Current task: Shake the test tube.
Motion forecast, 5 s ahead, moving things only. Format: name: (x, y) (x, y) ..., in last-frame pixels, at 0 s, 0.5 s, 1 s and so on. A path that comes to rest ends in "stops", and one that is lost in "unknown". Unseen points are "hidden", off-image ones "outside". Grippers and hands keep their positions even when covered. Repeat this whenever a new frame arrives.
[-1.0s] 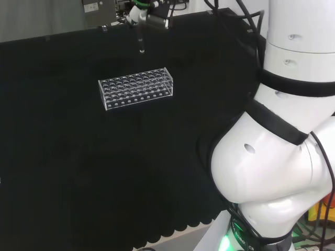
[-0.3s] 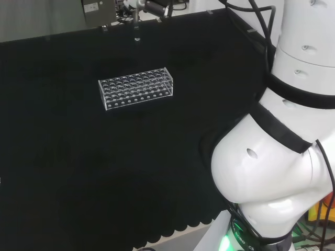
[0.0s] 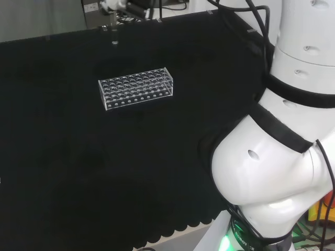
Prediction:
clear glass test tube: (114, 27) (88, 30) (128, 33) (173, 28) (178, 27) (149, 30) (120, 32) (126, 33) (167, 33) (188, 29) (162, 30)
robot's hand: (108, 10) (83, 11) (123, 17) (175, 12) (169, 13) (138, 15) (102, 16) (119, 18) (161, 20) (187, 15) (157, 16)

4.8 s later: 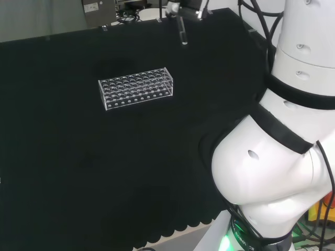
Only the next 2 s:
clear glass test tube: (181, 28) (135, 32) (103, 32) (132, 30) (155, 28)
robot's hand: (173, 15) (126, 17) (95, 16) (120, 16) (157, 12)

